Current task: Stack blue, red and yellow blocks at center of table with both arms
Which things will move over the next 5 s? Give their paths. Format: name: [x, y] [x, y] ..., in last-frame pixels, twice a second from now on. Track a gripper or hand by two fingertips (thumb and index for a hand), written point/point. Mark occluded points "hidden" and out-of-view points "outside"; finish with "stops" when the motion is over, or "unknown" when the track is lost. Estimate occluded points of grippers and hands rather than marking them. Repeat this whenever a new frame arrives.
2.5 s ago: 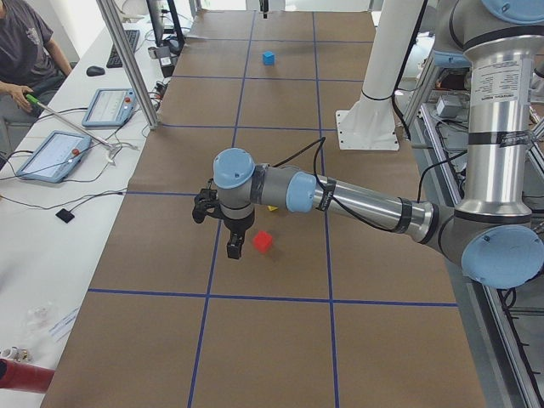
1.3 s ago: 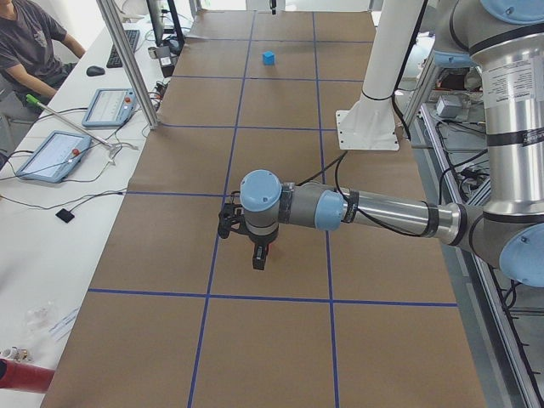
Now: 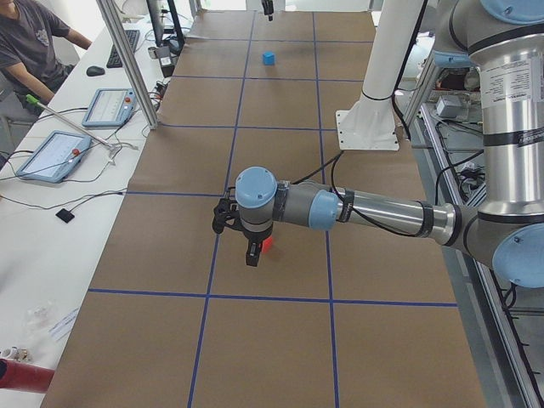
blue block: [269, 58] [269, 58] [269, 58] [267, 58] [265, 59] [263, 59] [261, 89] [261, 111] [262, 120] stops
robot's right gripper: [272, 20]/[268, 15] [268, 40]/[262, 33] [274, 56]/[266, 50] [272, 59]/[265, 53] [271, 60]/[265, 55] [266, 62]/[262, 58] [261, 87]/[259, 82] [260, 116]/[260, 111] [261, 123]/[262, 117] [262, 126]/[264, 120] [263, 127]/[264, 121]

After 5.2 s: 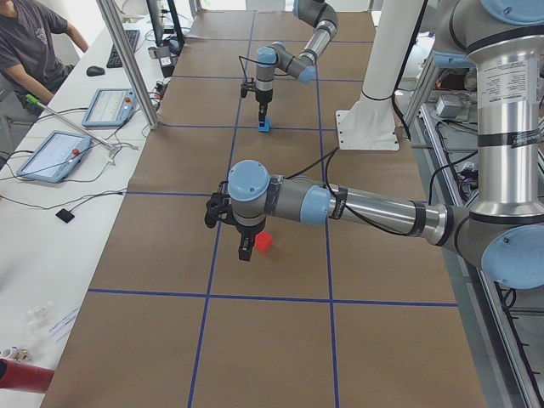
red block: [263, 241] [263, 241] [263, 241] [263, 241] [263, 241] [263, 241] [263, 229] [264, 212] [264, 175] [263, 139] [263, 112]
robot's left gripper: [247, 255]/[254, 226] [246, 245]/[250, 218] [253, 245]/[258, 222] [249, 243]/[263, 224] [250, 241]/[266, 225] [250, 247]/[266, 231] [253, 248]/[266, 236] [257, 214]/[264, 203] [254, 148]/[257, 138] [257, 119]/[258, 111] [261, 116]/[262, 109]
robot's right gripper: [263, 127]/[264, 120] [261, 112]/[262, 103] [259, 75]/[261, 69] [262, 70]/[263, 63] [263, 70]/[264, 64] [262, 70]/[264, 64] [263, 71]/[264, 64] [262, 65]/[263, 59] [261, 51]/[259, 44] [260, 46]/[258, 38] [260, 45]/[258, 38]

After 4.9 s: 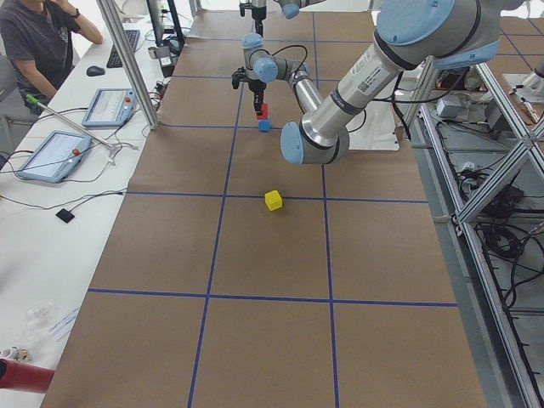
robot's left gripper: [260, 116]/[261, 109] [261, 117]/[262, 110] [261, 118]/[263, 111] [261, 118]/[263, 111] [262, 118]/[263, 111] [262, 118]/[263, 111] [262, 118]/[264, 109] [264, 117]/[267, 103] [275, 145]/[279, 130] [286, 179]/[287, 162] [285, 193]/[282, 176]

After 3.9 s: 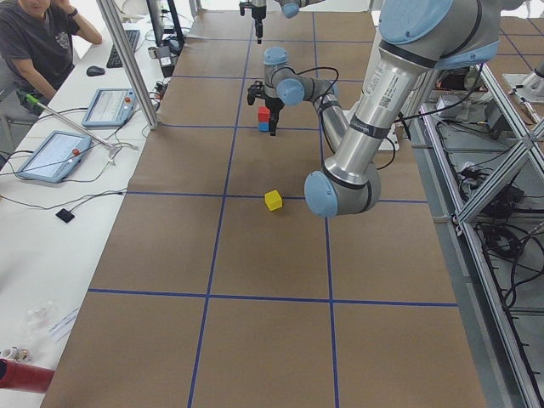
yellow block: [273, 200] [273, 200] [273, 200] [273, 200] [273, 200] [273, 200] [269, 178] [264, 148] [259, 121] [257, 109] [256, 101]
robot's left gripper: [273, 138]/[277, 123] [284, 174]/[287, 158] [286, 191]/[284, 174] [281, 199]/[274, 182] [279, 203]/[270, 187] [278, 205]/[270, 190] [275, 199]/[269, 190] [261, 155]/[256, 145] [262, 126]/[261, 116] [260, 112]/[261, 103] [258, 105]/[259, 97]

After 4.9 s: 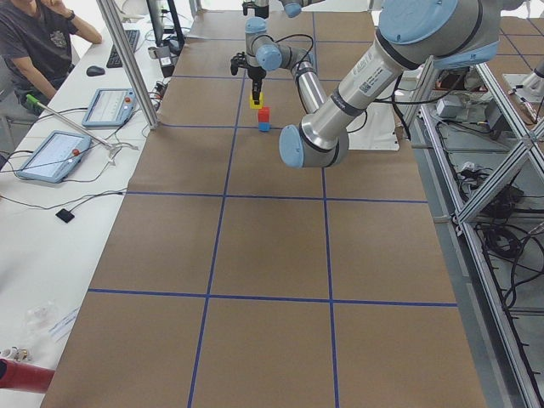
human hand on the right: [44, 3]/[42, 0] [46, 26]/[45, 27] [49, 48]/[49, 53] [51, 71]/[52, 80] [50, 70]/[50, 79] [48, 68]/[48, 76] [46, 66]/[45, 73] [44, 63]/[42, 69] stops

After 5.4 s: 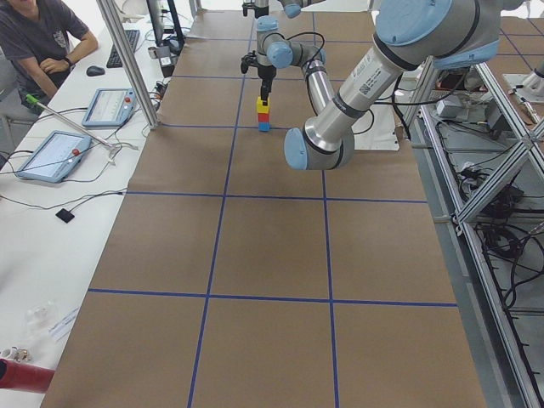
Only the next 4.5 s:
robot's left gripper: [265, 106]/[269, 94] [255, 136]/[263, 121] [229, 206]/[241, 187] [218, 262]/[230, 236] [223, 279]/[233, 251] [228, 281]/[234, 252] stops
robot's right gripper: [263, 44]/[262, 37] [264, 41]/[263, 33] [264, 32]/[263, 25] [264, 21]/[263, 15] stops

